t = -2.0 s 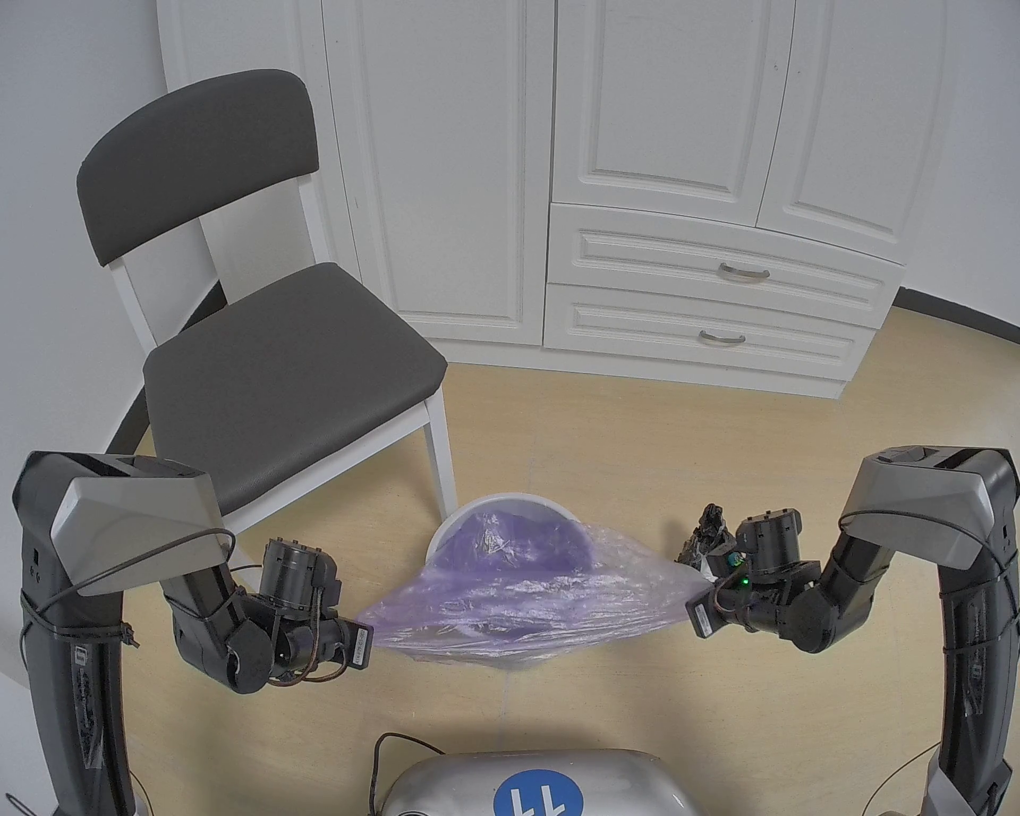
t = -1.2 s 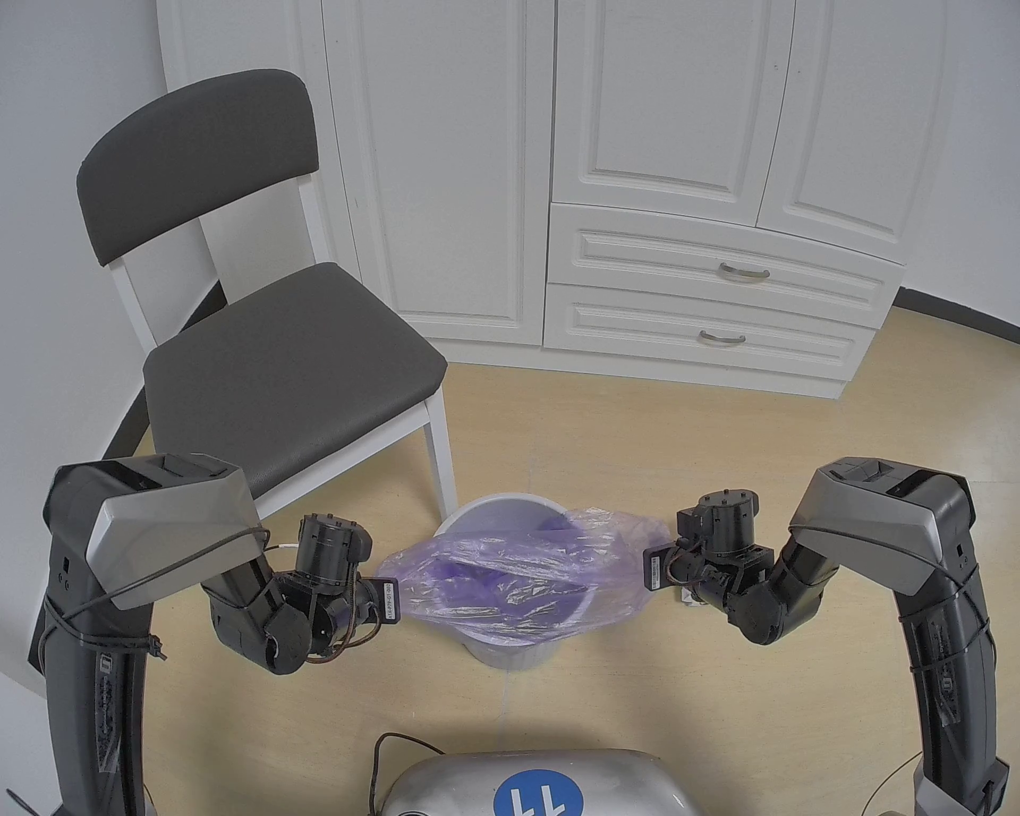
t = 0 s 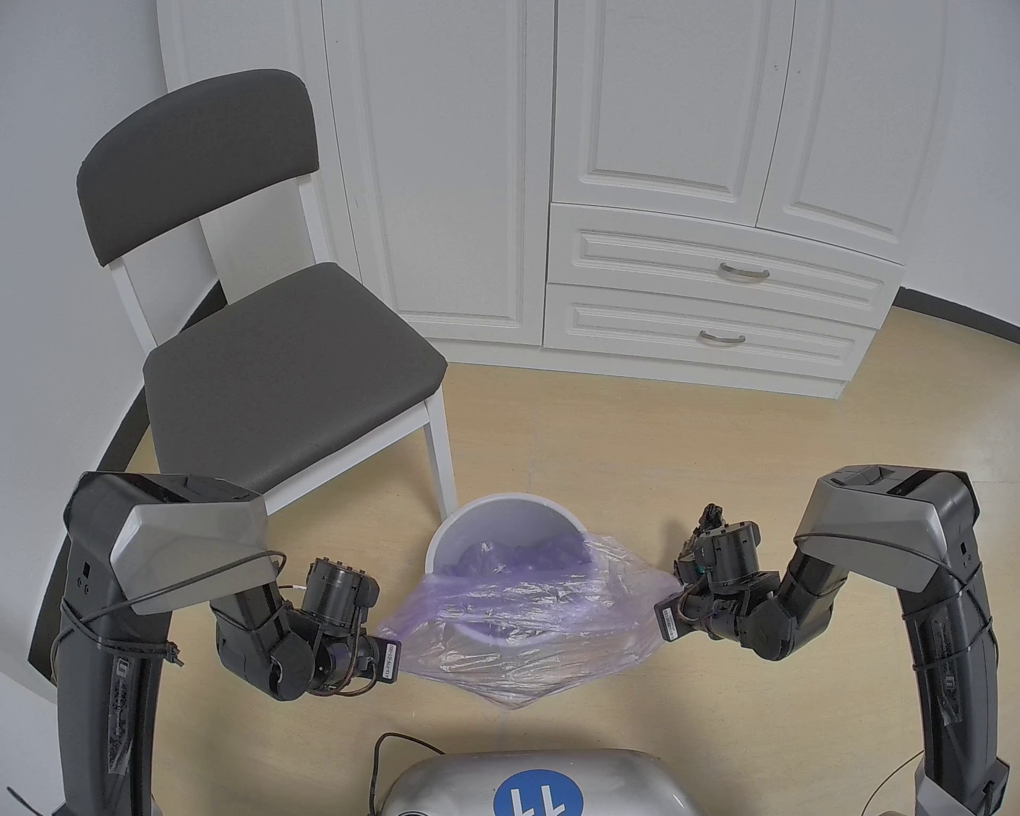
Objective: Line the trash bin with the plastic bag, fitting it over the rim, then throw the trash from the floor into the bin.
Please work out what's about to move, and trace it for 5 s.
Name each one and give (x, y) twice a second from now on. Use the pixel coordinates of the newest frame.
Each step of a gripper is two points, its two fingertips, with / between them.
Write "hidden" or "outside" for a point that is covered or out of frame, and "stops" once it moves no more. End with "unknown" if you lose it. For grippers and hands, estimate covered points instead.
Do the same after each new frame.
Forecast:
purple plastic bag: (531, 617) (531, 602) (537, 602) (551, 602) (556, 601) (546, 607) (533, 608) (529, 602) stops
robot's left gripper: (374, 646)/(377, 647) (380, 634)/(384, 635) (380, 636)/(384, 637) (380, 640)/(384, 640) (380, 639)/(384, 639) (380, 637)/(384, 637) (382, 621)/(386, 621) (371, 595)/(377, 596) (340, 596)/(405, 603) (334, 587)/(400, 610) (332, 532)/(412, 570)
robot's right gripper: (669, 599)/(672, 597) (662, 574)/(670, 571) (652, 586)/(695, 566) (703, 583)/(733, 562) (718, 577)/(745, 556) (722, 556)/(751, 535) (663, 530)/(723, 499) (577, 611)/(635, 548) (551, 628)/(603, 558) (545, 591)/(619, 531) (576, 498)/(662, 451)

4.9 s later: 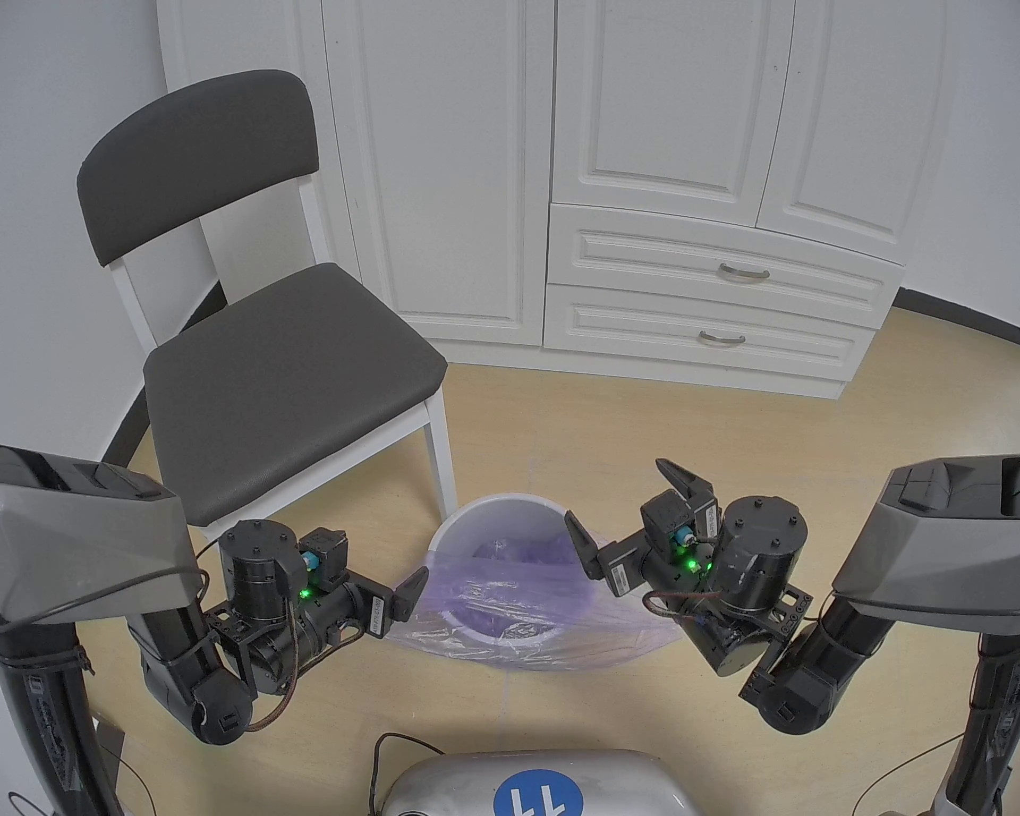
robot's left gripper: (341, 536)/(420, 569) (332, 471)/(410, 519) (378, 513)/(427, 588) (416, 543)/(457, 615) (432, 548)/(470, 614) (436, 545)/(465, 591) (469, 537)/(471, 540) (488, 488)/(491, 490) (500, 495)/(503, 497) (454, 502)/(519, 536) (407, 508)/(476, 546)
robot's right gripper: (573, 514)/(659, 464) (594, 451)/(682, 413) (676, 483)/(756, 428) (739, 480)/(816, 414) (764, 463)/(840, 401) (783, 464)/(860, 396) (788, 460)/(865, 392) (757, 481)/(832, 412) (633, 541)/(708, 480) (574, 588)/(646, 533) (561, 628)/(625, 569)

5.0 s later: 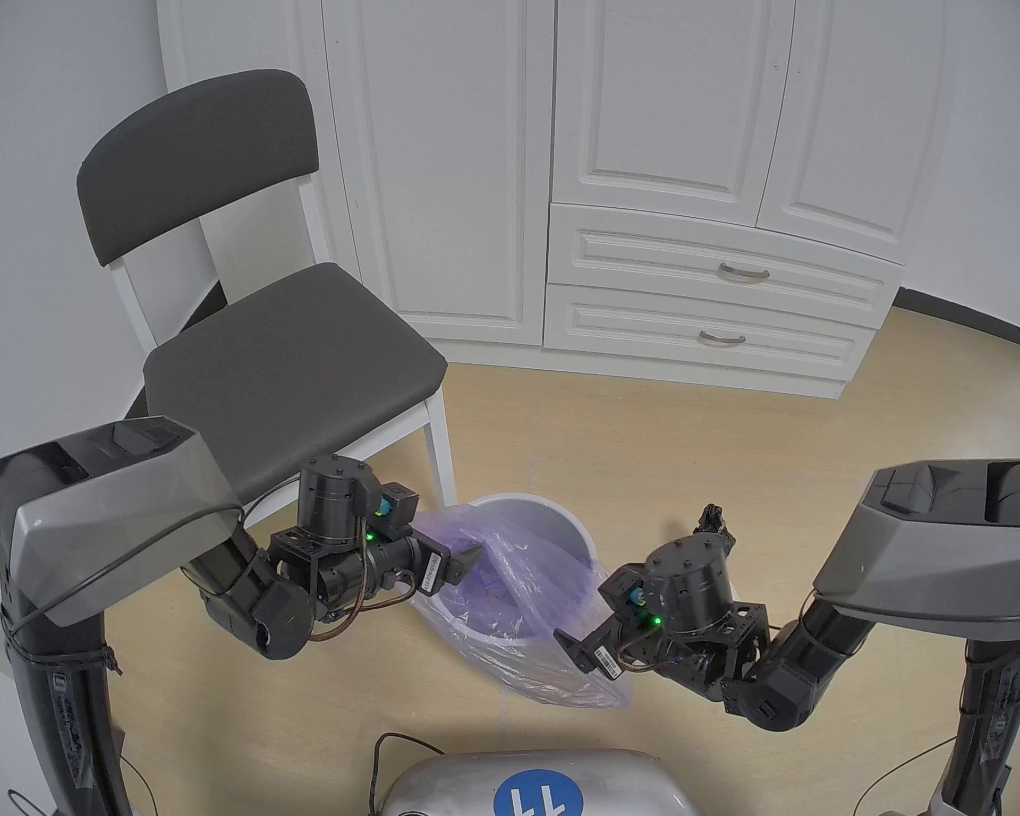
purple plastic bag: (512, 602) (510, 603) (508, 604) (508, 604) (512, 595) (517, 575) stops
robot's left gripper: (407, 508)/(476, 546) (382, 498)/(457, 531) (355, 520)/(428, 550) (355, 525)/(428, 555) (355, 526)/(428, 556) (359, 537)/(430, 569) (361, 537)/(432, 568) (362, 537)/(433, 568) (364, 541)/(434, 572) (367, 550)/(437, 581) (368, 549)/(437, 580)
robot's right gripper: (561, 628)/(625, 569) (504, 579)/(569, 516) (483, 590)/(538, 528) (482, 594)/(532, 537) (533, 552)/(536, 549) (569, 493)/(572, 491) (600, 472)/(603, 470) (569, 465)/(619, 438) (566, 544)/(630, 506) (564, 603)/(628, 557) (591, 519)/(653, 481)

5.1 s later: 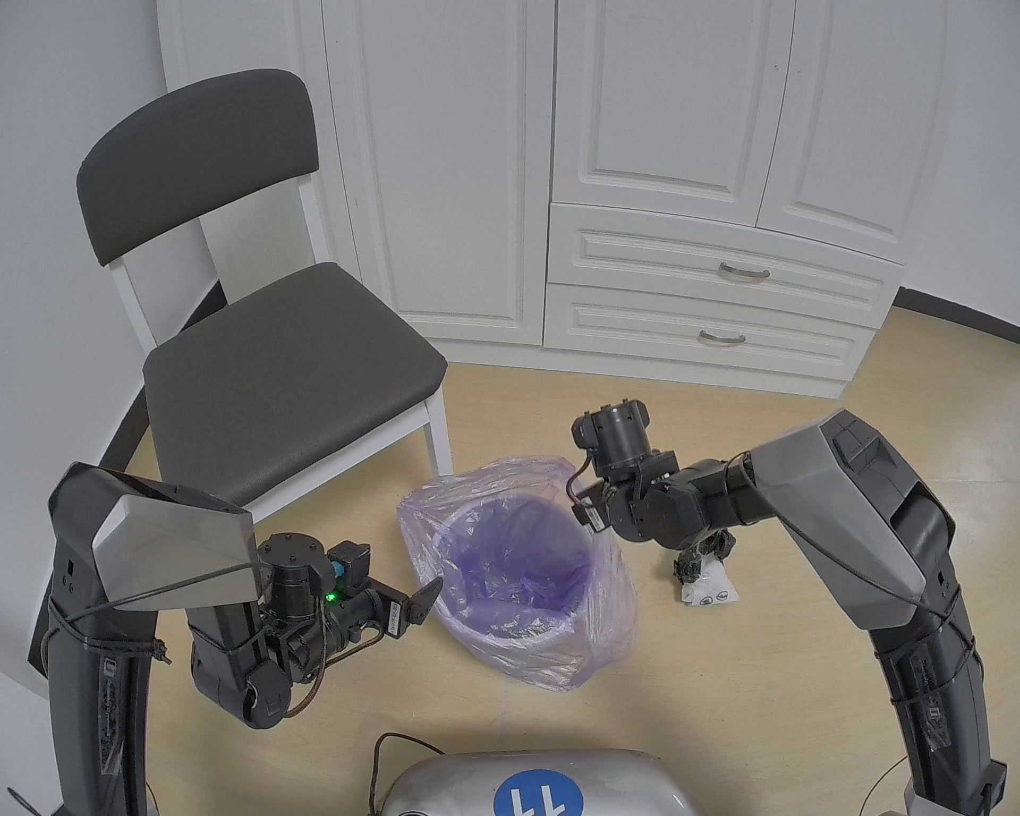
robot's left gripper: (367, 549)/(437, 579) (367, 547)/(436, 577) (367, 546)/(437, 577) (368, 544)/(437, 575) (368, 541)/(438, 571) (369, 532)/(439, 558) (370, 522)/(440, 542) (381, 523)/(445, 542) (365, 513)/(427, 527) (370, 527)/(431, 541) (361, 511)/(421, 519)
robot's right gripper: (591, 498)/(653, 461) (585, 471)/(649, 439) (566, 557)/(633, 511) (583, 574)/(648, 535) (619, 492)/(682, 460) (590, 453)/(655, 439) (584, 483)/(654, 483) (598, 519)/(668, 512) (594, 536)/(661, 531) (599, 523)/(664, 526) (607, 503)/(667, 513)

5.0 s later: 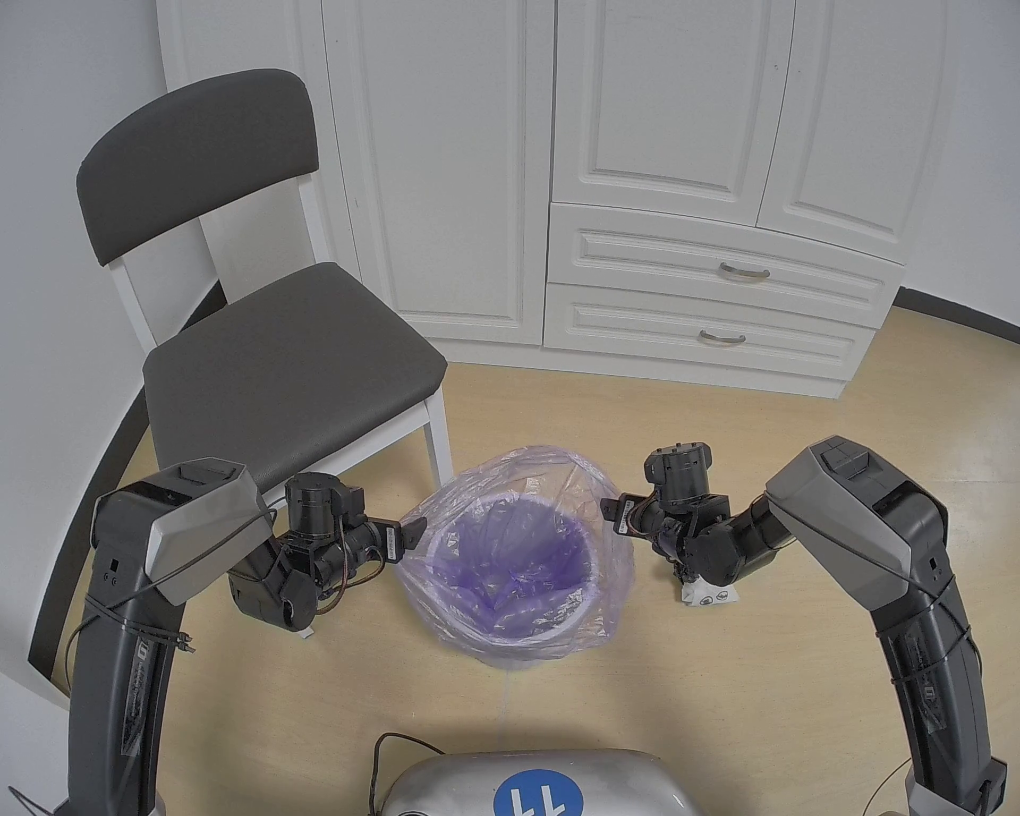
purple plastic bag: (516, 555) (516, 555) (516, 560) (515, 575) stops
robot's left gripper: (361, 511)/(421, 519) (363, 508)/(423, 512) (362, 504)/(422, 505) (354, 512)/(412, 511) (340, 538)/(399, 543) (337, 529)/(396, 536) (340, 528)/(401, 542) (346, 545)/(404, 565) stops
robot's right gripper: (607, 503)/(667, 513) (607, 476)/(662, 496) (599, 490)/(653, 508) (606, 521)/(660, 538) (607, 531)/(662, 546) (617, 509)/(674, 522) (625, 535)/(686, 533) (611, 566)/(672, 563) (601, 567)/(660, 556) (613, 583)/(671, 566) (623, 547)/(684, 536)

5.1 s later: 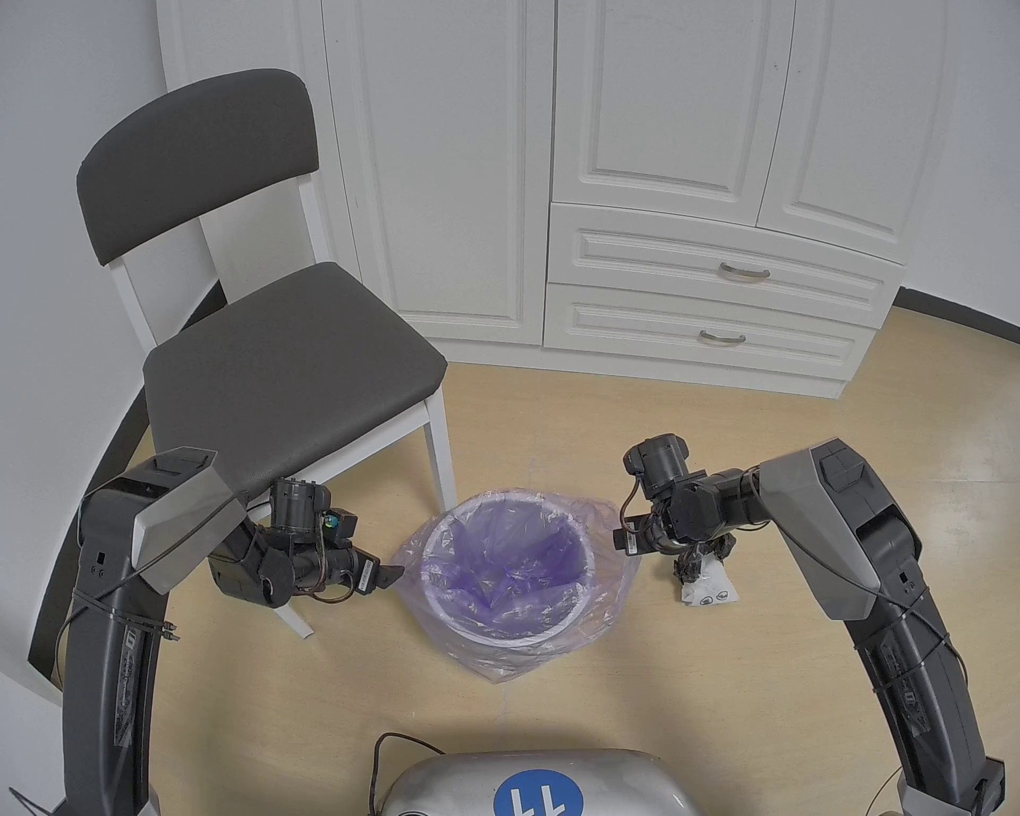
robot's left gripper: (347, 541)/(399, 567) (357, 522)/(403, 554) (359, 539)/(406, 573) (360, 548)/(409, 586) (374, 536)/(413, 579) (386, 549)/(423, 590) (376, 539)/(417, 577) (358, 565)/(403, 604) (338, 559)/(393, 600) (428, 497)/(501, 529) (463, 491)/(531, 522)
robot's right gripper: (623, 541)/(685, 531) (621, 540)/(683, 529) (621, 548)/(683, 537) (619, 563)/(679, 549) (610, 583)/(668, 567) (613, 579)/(670, 564) (615, 577)/(672, 564) (631, 570)/(691, 559) (652, 576)/(717, 562) (680, 572)/(749, 552) (751, 532)/(820, 504)

